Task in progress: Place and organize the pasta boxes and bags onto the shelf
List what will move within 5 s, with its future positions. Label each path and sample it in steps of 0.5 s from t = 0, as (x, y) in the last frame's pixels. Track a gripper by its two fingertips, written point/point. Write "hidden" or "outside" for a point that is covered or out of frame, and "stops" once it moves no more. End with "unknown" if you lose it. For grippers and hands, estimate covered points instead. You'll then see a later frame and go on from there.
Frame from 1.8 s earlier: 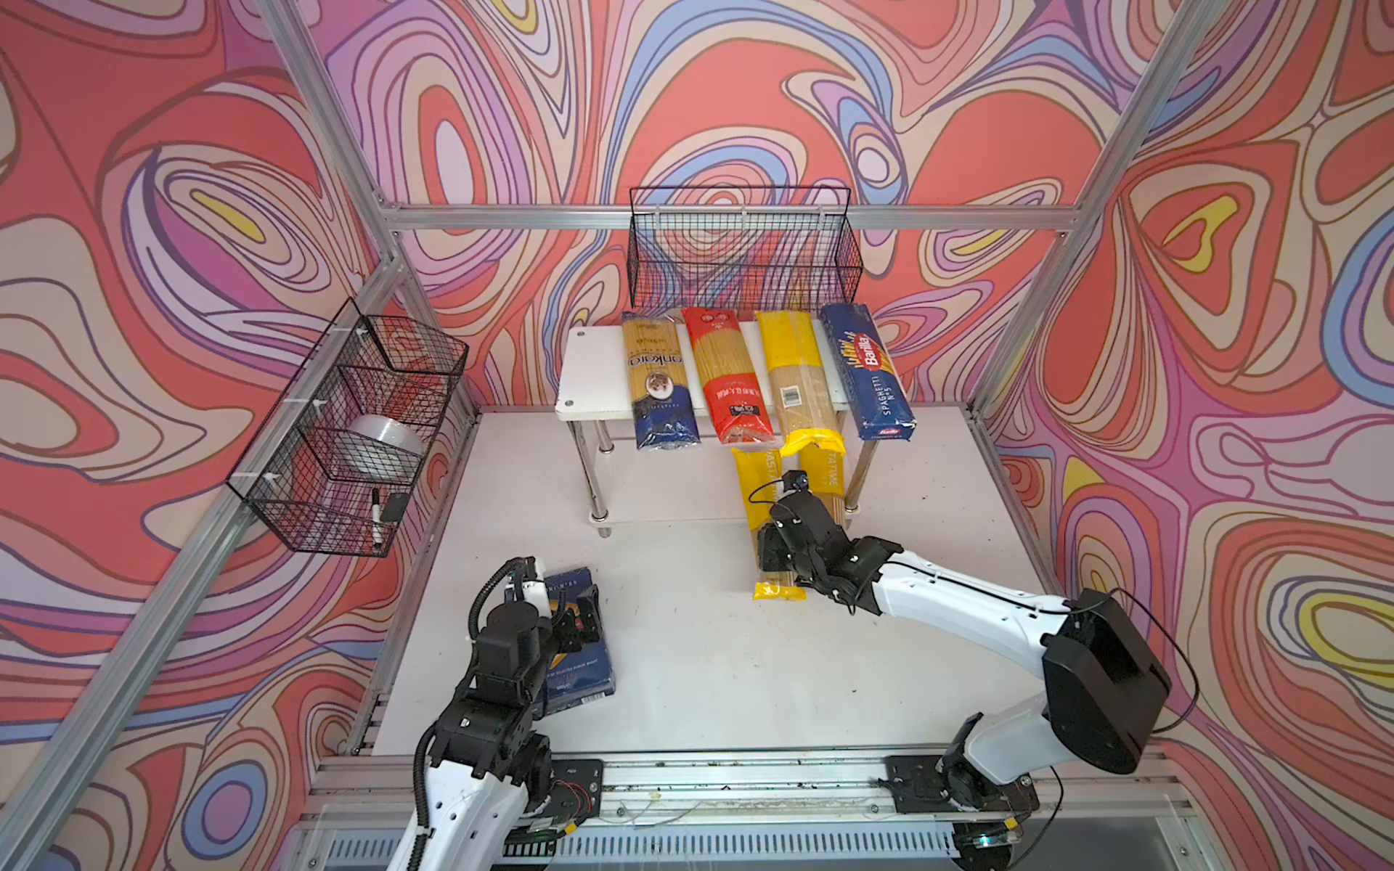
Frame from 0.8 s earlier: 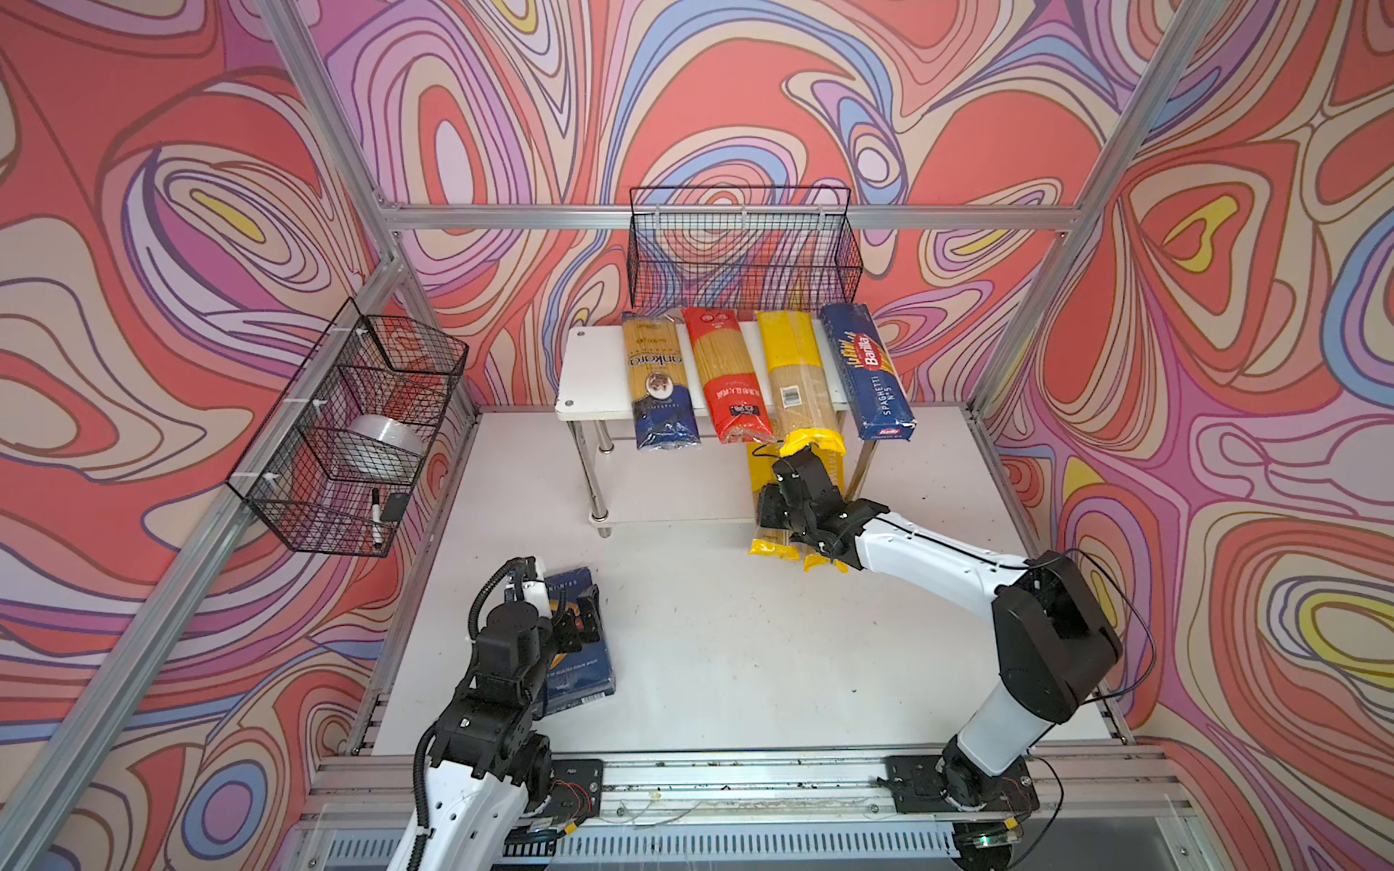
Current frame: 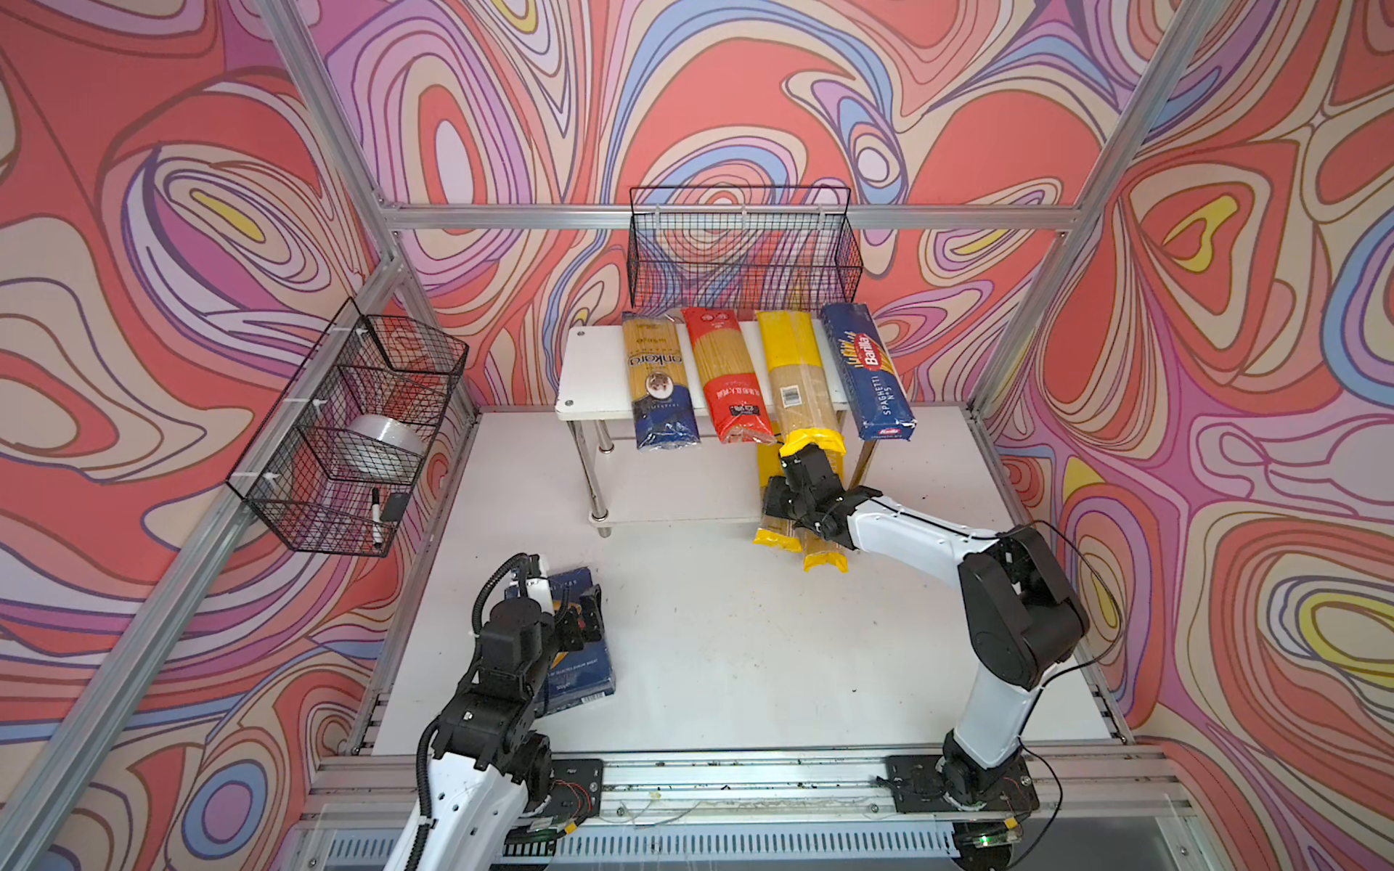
wide blue Barilla pasta box: (564, 640) (564, 640) (564, 640) (564, 640) (564, 640) (564, 640) (564, 640) (564, 640) (564, 640) (565, 640) (592, 639)
robot's left gripper: (540, 595)/(598, 588) (540, 594)/(597, 588) (539, 594)/(597, 587) (540, 594)/(597, 588) (540, 594)/(597, 588) (540, 594)/(597, 588) (539, 594)/(596, 587) (516, 610)/(573, 589) (497, 632)/(554, 599) (508, 638)/(559, 603) (545, 631)/(590, 600)
robot's right gripper: (769, 491)/(780, 493) (762, 479)/(785, 484) (770, 508)/(791, 511) (750, 551)/(772, 551) (748, 569)/(772, 568) (743, 550)/(766, 549) (734, 560)/(759, 558) (712, 595)/(737, 592) (701, 607)/(725, 603) (694, 617)/(718, 612) (683, 617)/(709, 612)

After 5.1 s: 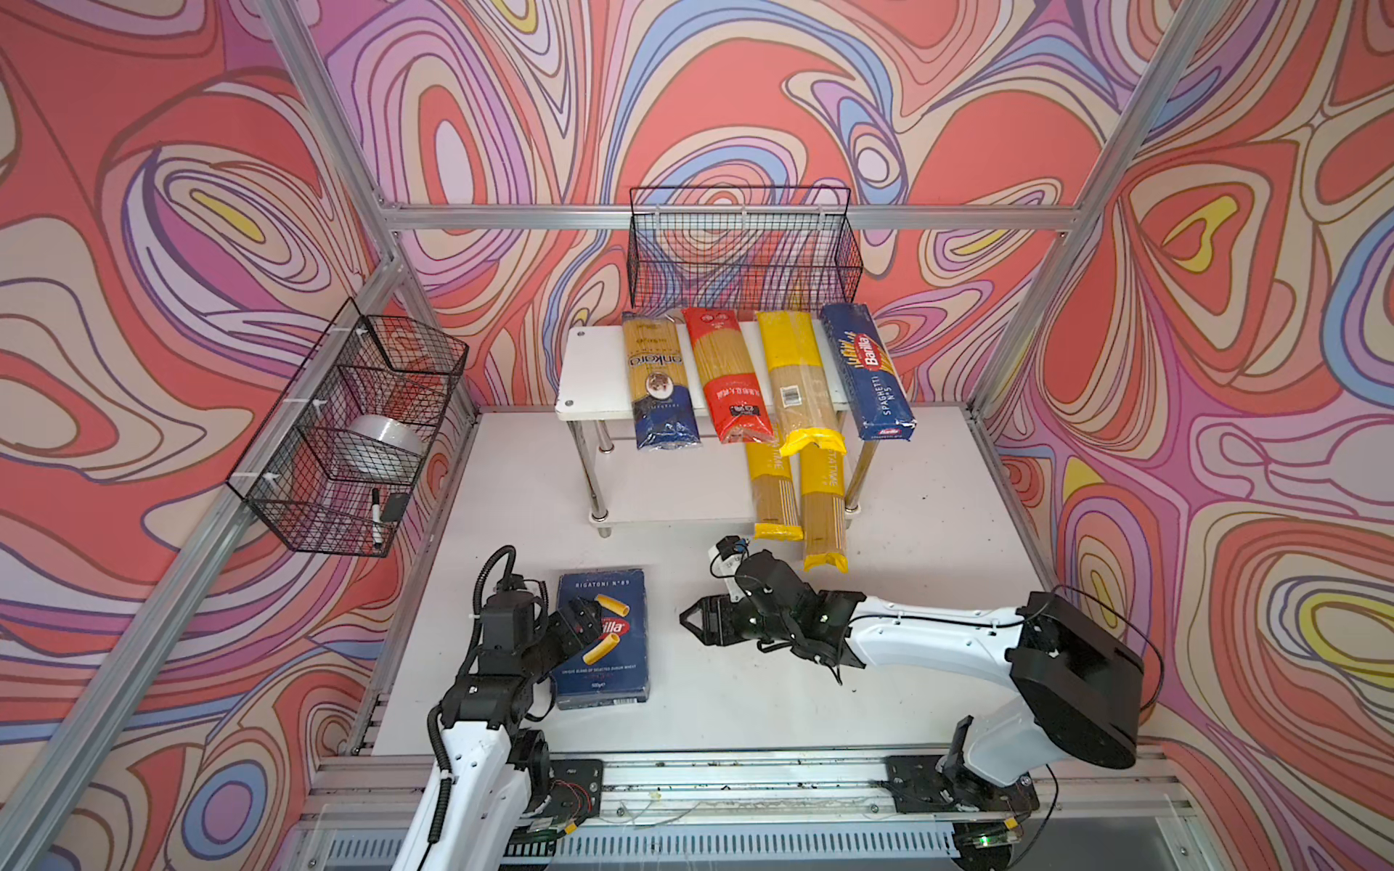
wide blue Barilla pasta box: (601, 638) (623, 636) (645, 636) (654, 636) stops
robot's left gripper: (555, 637)/(598, 606) (581, 624)/(621, 602) (618, 596)/(660, 589) (606, 577)/(656, 569) (582, 616)/(634, 597) (585, 643)/(636, 622) (593, 639)/(641, 619) (609, 621)/(656, 603) (575, 617)/(628, 595) (582, 662)/(627, 632) (602, 673)/(644, 646)
robot's right gripper: (681, 619)/(706, 614) (658, 631)/(683, 625) (663, 645)/(688, 639) (704, 628)/(733, 620) (696, 586)/(726, 577) (677, 583)/(707, 573) (681, 592)/(710, 581) (690, 604)/(717, 594) (709, 622)/(735, 611) (686, 608)/(713, 597) (684, 607)/(712, 595)

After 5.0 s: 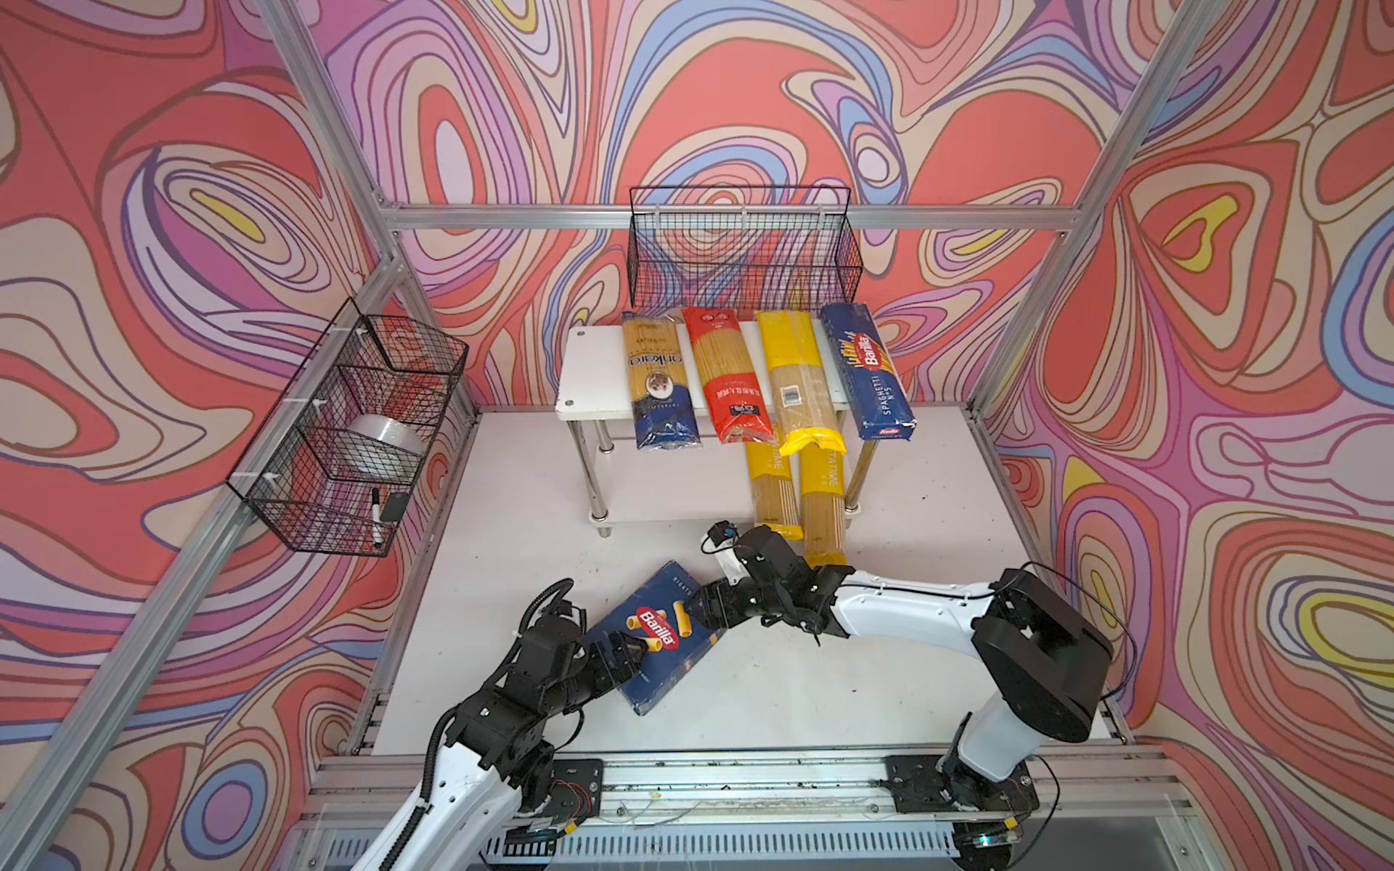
wide blue Barilla pasta box: (658, 636) (660, 634) (663, 631) (664, 628) (665, 616) (666, 600) (672, 577) (680, 551) (680, 525) (677, 514) (681, 501)
robot's left gripper: (603, 672)/(645, 646) (609, 667)/(651, 645) (613, 662)/(654, 644) (612, 650)/(656, 634) (611, 635)/(656, 619) (610, 616)/(657, 602) (617, 576)/(666, 564) (628, 557)/(676, 545) (629, 537)/(678, 524) (629, 520)/(676, 504) (631, 505)/(676, 488)
robot's right gripper: (685, 608)/(713, 595) (686, 615)/(714, 602) (688, 616)/(714, 607) (689, 616)/(714, 610) (689, 611)/(714, 605) (688, 600)/(714, 594) (692, 588)/(720, 582) (699, 554)/(728, 550) (697, 517)/(725, 515) (697, 511)/(724, 510) (696, 497)/(723, 498)

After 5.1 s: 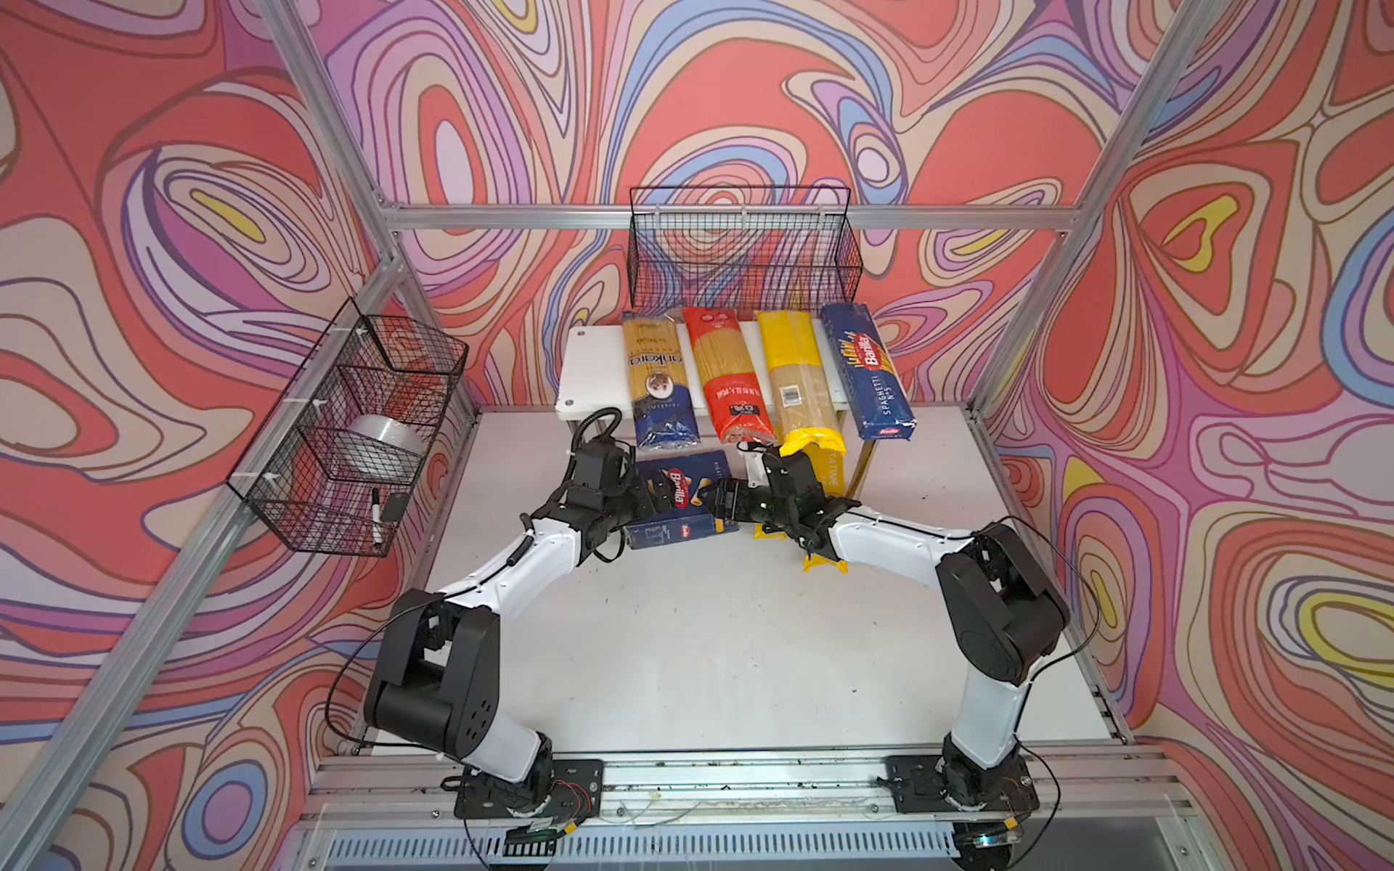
robot's left gripper: (631, 502)/(676, 485) (633, 501)/(680, 488) (620, 501)/(666, 487) (611, 534)/(657, 519) (572, 585)/(623, 570) (569, 616)/(619, 598) (564, 614)/(615, 595) (546, 607)/(601, 589) (495, 577)/(554, 556) (507, 553)/(561, 538) (533, 536)/(585, 532)
robot's right gripper: (697, 494)/(724, 496) (703, 489)/(734, 491) (709, 479)/(740, 481) (717, 509)/(747, 509) (667, 551)/(695, 546) (637, 536)/(664, 532) (629, 528)/(656, 523) (640, 536)/(668, 529) (797, 527)/(841, 533) (902, 532)/(954, 548) (881, 509)/(930, 515)

